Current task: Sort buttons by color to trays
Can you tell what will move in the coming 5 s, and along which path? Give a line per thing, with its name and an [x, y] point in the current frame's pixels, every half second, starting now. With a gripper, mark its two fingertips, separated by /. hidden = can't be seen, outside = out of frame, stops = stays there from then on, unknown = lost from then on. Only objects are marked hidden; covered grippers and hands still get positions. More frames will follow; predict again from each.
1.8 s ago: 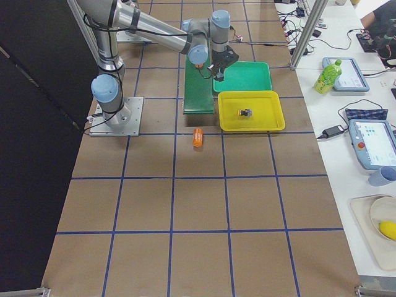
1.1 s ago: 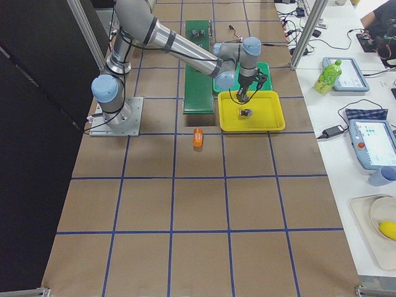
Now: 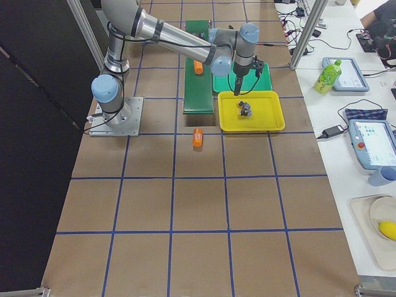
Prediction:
green push button: hidden [196, 52] [196, 54] [196, 56] [196, 58] [196, 59] [196, 61] [196, 62] [196, 64] [196, 66] [196, 68]
green push button: [198, 37] [198, 38] [198, 40] [198, 42] [198, 43] [198, 45] [198, 46] [198, 48] [198, 49] [198, 51] [198, 53]
plain orange cylinder: [198, 67] [198, 68] [198, 71] [199, 73] [199, 74] [199, 76] [199, 78] [199, 80] [199, 82] [199, 84] [199, 86]
robot's right gripper: [235, 80]/[233, 92] [221, 58]/[220, 71] [216, 52]/[216, 64] [216, 55]/[216, 67] [214, 54]/[214, 66] [213, 51]/[213, 64] [210, 53]/[209, 66] [208, 54]/[207, 67] [210, 55]/[211, 67] [207, 55]/[207, 66] [199, 61]/[198, 71]

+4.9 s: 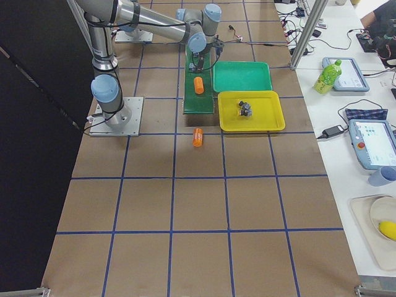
green push button: [196, 67] [196, 69] [196, 71] [196, 73] [200, 71] [215, 73] [230, 76] [230, 79] [231, 82] stops
green push button: [198, 53] hidden hidden hidden [199, 60] [199, 61] [199, 63] [199, 65] [199, 67] [199, 69] [199, 71]
plain orange cylinder: [199, 85] [199, 87] [199, 89] [199, 91] [199, 94] [199, 96] [199, 98] [199, 100] [199, 103] [199, 106] [203, 114]
robot's right gripper: [200, 60]/[198, 71] [198, 62]/[197, 73] [197, 64]/[195, 75] [197, 70]/[195, 76] [201, 69]/[200, 74] [221, 68]/[221, 73] [231, 75]/[231, 80] [230, 70]/[229, 80] [210, 62]/[208, 72] [200, 60]/[198, 71] [196, 61]/[195, 72]

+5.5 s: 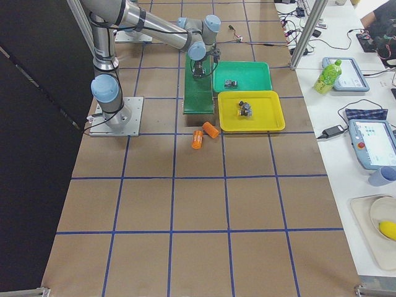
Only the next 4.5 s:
green push button: [199, 73] [202, 72] [213, 68] [236, 65] [238, 75] stops
robot's right gripper: [195, 66]/[194, 77] [195, 73]/[195, 78] [210, 65]/[210, 70] [231, 64]/[232, 69] [235, 66]/[235, 73] [233, 57]/[233, 68] [213, 44]/[214, 56] [196, 49]/[194, 62] [196, 48]/[194, 61] [200, 48]/[199, 60]

